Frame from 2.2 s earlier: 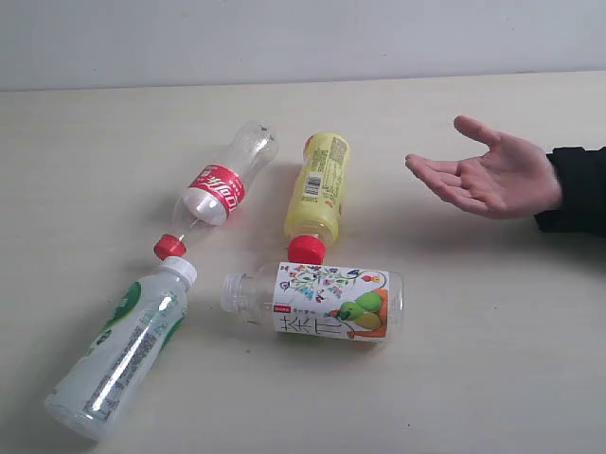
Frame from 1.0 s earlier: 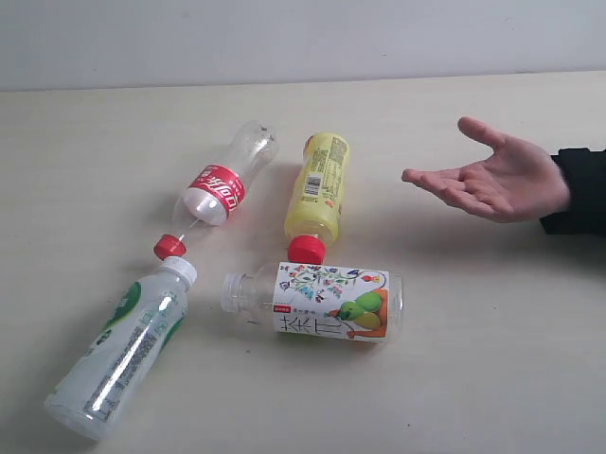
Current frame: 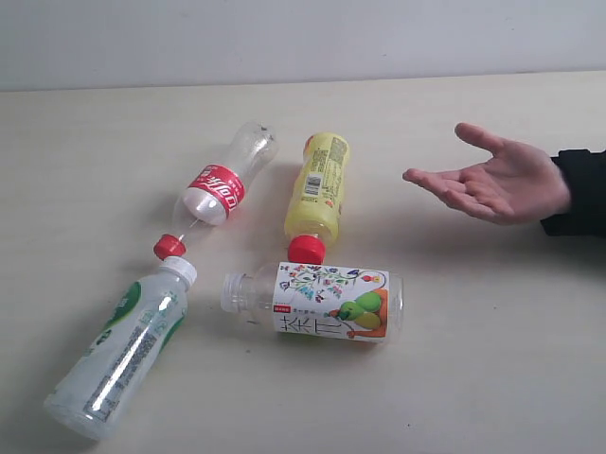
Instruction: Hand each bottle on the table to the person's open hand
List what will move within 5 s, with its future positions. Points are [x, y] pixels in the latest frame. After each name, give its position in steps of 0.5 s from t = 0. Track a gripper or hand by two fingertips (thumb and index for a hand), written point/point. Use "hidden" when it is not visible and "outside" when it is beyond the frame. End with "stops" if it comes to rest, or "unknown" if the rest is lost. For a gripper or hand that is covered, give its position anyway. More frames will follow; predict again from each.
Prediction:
person's hand: [456, 128]/[405, 173] [456, 130]/[408, 168] [456, 131]/[409, 164] [456, 132]/[410, 163] [456, 131]/[411, 160] [456, 131]/[411, 158] [456, 132]/[411, 157] [456, 135]/[413, 161] stops
robot's left gripper: outside [29, 219]/[70, 240] [69, 229]/[112, 246] [42, 287]/[105, 317] [53, 336]/[116, 366] [50, 346]/[113, 376] [81, 330]/[144, 353] [100, 308]/[174, 329] [74, 335]/[150, 357] [90, 320]/[164, 340] [99, 327]/[168, 350]

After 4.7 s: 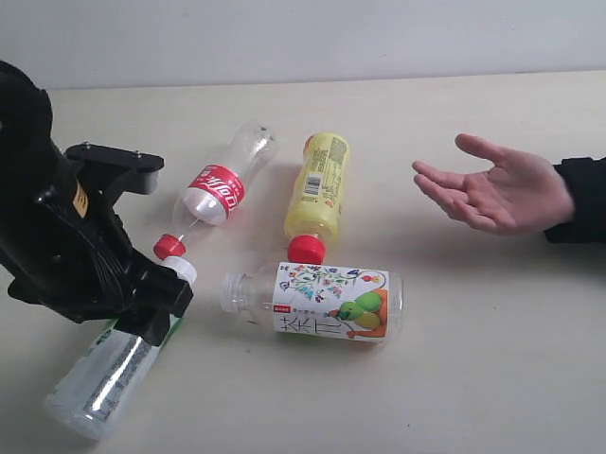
white bottle with green label: [123, 348] [132, 351] [130, 350] [129, 350] [132, 351] [133, 351] [121, 341] [111, 304] [145, 271] [241, 227] [370, 173]
robot's left gripper: [88, 316]/[161, 339] [110, 332]/[177, 354] [114, 338]/[179, 361] [115, 337]/[180, 360] [120, 335]/[186, 355] [124, 339]/[181, 356] [112, 331]/[170, 351] [92, 284]/[156, 304] [104, 250]/[170, 270] [241, 215]/[304, 221] [357, 171]/[429, 164]

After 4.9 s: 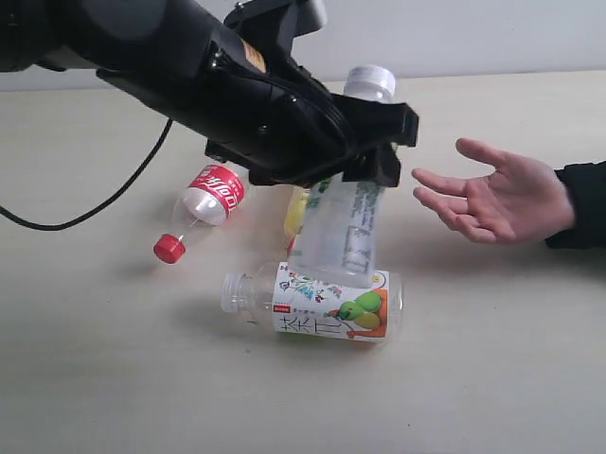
white bottle with green label: [347, 181] [464, 142] [513, 154] [509, 152] [502, 166] [505, 189] [508, 204] [507, 207] [507, 209] [506, 209] [503, 200]
person's hand: [457, 143]/[413, 172] [456, 144]/[413, 173] [458, 147]/[413, 177] [461, 149]/[415, 179] [467, 154]/[422, 183] [469, 165]/[424, 198] [470, 174]/[424, 210] [470, 176]/[424, 216] [470, 177]/[422, 219] [473, 173]/[422, 222] [490, 153]/[425, 194]
robot's left gripper: [330, 185]/[399, 183] [433, 154]/[510, 133] [488, 162]/[563, 140] [473, 165]/[544, 149] [469, 171]/[536, 149] [484, 185]/[550, 166] [474, 210]/[537, 194] [473, 212]/[536, 195] [466, 215]/[540, 197] [465, 214]/[540, 196] [470, 183]/[551, 163]

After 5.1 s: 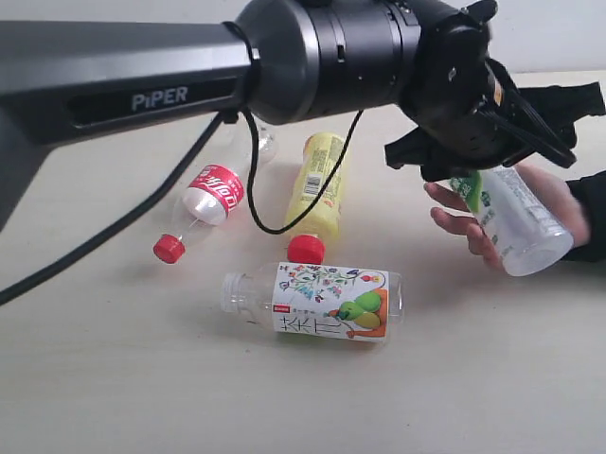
white bottle with green label: [503, 198] [551, 174] hidden hidden hidden hidden hidden hidden hidden hidden hidden
person's hand: [494, 149]/[425, 186] [528, 97]/[479, 130] outside outside outside outside outside [457, 124]/[399, 165] [462, 137]/[404, 187] [457, 141]/[406, 190] [453, 147]/[403, 192]
robot's left gripper: [470, 173]/[551, 154] [428, 78]/[429, 78] [257, 121]/[258, 121] [100, 106]/[101, 107] [143, 197]/[144, 198] [147, 196]/[148, 197] [148, 197]/[149, 198] [148, 197]/[149, 197] [12, 21]/[13, 22] [133, 137]/[134, 137] [192, 139]/[230, 156]

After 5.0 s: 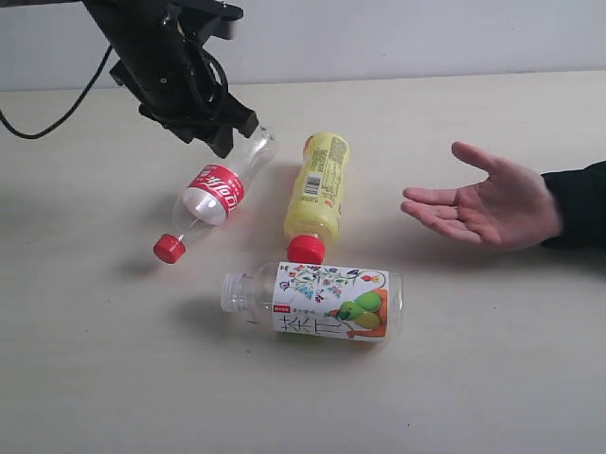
clear cola bottle with red label: [220, 187] [220, 187] [219, 188] [219, 188] [198, 162] [231, 130] [340, 133] [434, 177] [483, 203] [505, 213] [497, 211]
person's hand: [453, 147]/[403, 192] [453, 147]/[402, 196] [453, 146]/[400, 195] [454, 144]/[399, 195] [455, 144]/[399, 194] [456, 144]/[401, 193] [457, 145]/[403, 194] [458, 149]/[407, 199] [462, 159]/[412, 209] [468, 171]/[420, 222] [471, 175]/[425, 229]
robot's left gripper: [191, 139]/[226, 155] [201, 138]/[245, 157] [207, 146]/[255, 168] [211, 167]/[256, 190] [205, 173]/[240, 191] [208, 91]/[255, 111] [327, 120]/[364, 170] [486, 158]/[432, 201] [522, 200]/[462, 227] [526, 217]/[467, 239] [518, 211]/[463, 233]

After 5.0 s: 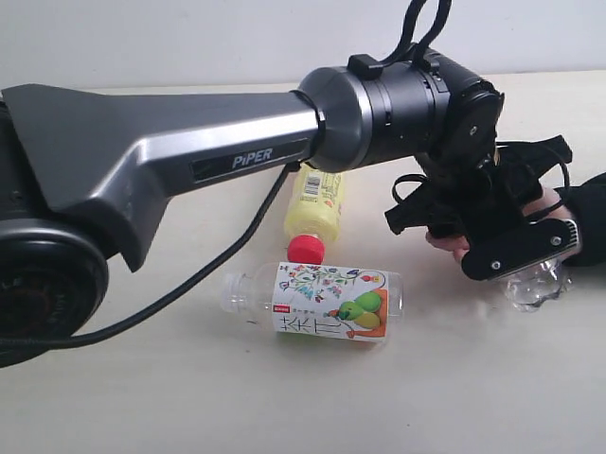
clear cola bottle with red label: [495, 209] [503, 204] [507, 203] [501, 205] [492, 207] [492, 201] [544, 167] hidden hidden hidden hidden
person's hand: [471, 175]/[425, 229] [472, 172]/[421, 229] [475, 170]/[424, 224] [477, 169]/[424, 223] [480, 156]/[414, 219] [490, 128]/[424, 177] [554, 105]/[462, 166] outside outside outside outside
robot's left gripper: [517, 210]/[462, 232] [532, 195]/[471, 224] [544, 183]/[472, 222] [532, 190]/[458, 225] [524, 168]/[449, 206] [532, 75]/[461, 141] outside/[385, 94] [335, 40]/[336, 41] [201, 206]/[202, 207] outside outside

